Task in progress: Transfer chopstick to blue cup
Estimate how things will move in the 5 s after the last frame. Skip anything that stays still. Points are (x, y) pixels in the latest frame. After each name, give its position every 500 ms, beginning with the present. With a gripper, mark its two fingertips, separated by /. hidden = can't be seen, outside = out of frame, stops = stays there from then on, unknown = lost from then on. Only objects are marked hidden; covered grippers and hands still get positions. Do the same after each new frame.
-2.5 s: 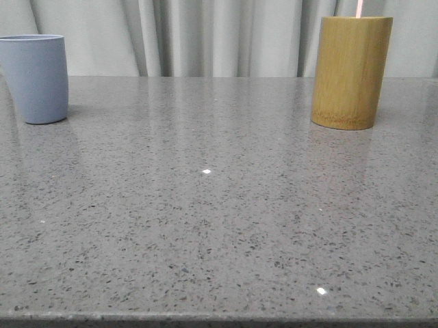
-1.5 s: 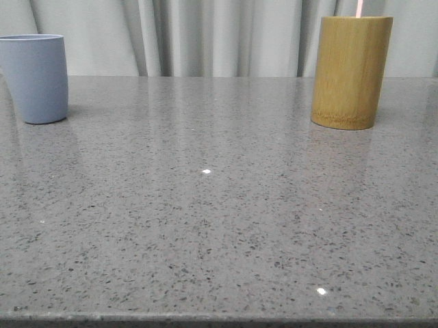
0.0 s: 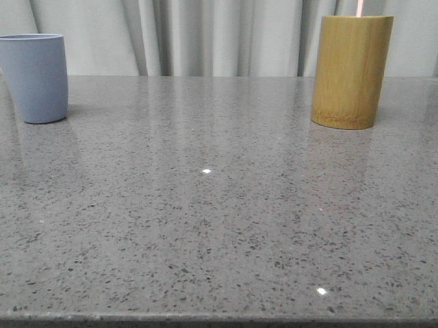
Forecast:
blue cup: (37, 78) (37, 78) (37, 78) (37, 78) (47, 76) (95, 66) (171, 57) (190, 66) (191, 78) stops
black gripper: outside outside outside (18, 37)/(1, 49) (29, 56)/(12, 65) (70, 53)/(60, 58) (144, 51)/(138, 53) (164, 59)/(157, 62) (185, 46)/(157, 56) (192, 0)/(155, 6) outside

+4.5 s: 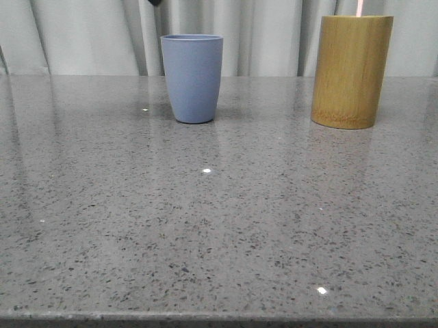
pink chopstick: (358, 22) (358, 22) (358, 22) (358, 22) (358, 22) (358, 22) (358, 22) (360, 20) (368, 9) hidden hidden

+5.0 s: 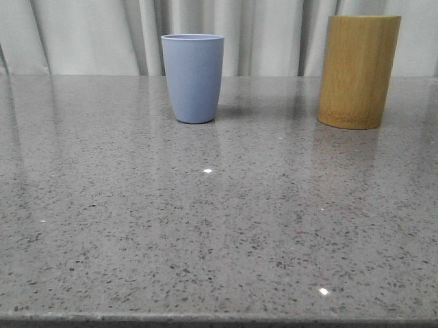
pink chopstick: hidden (199, 10) (197, 19) (183, 25) stops

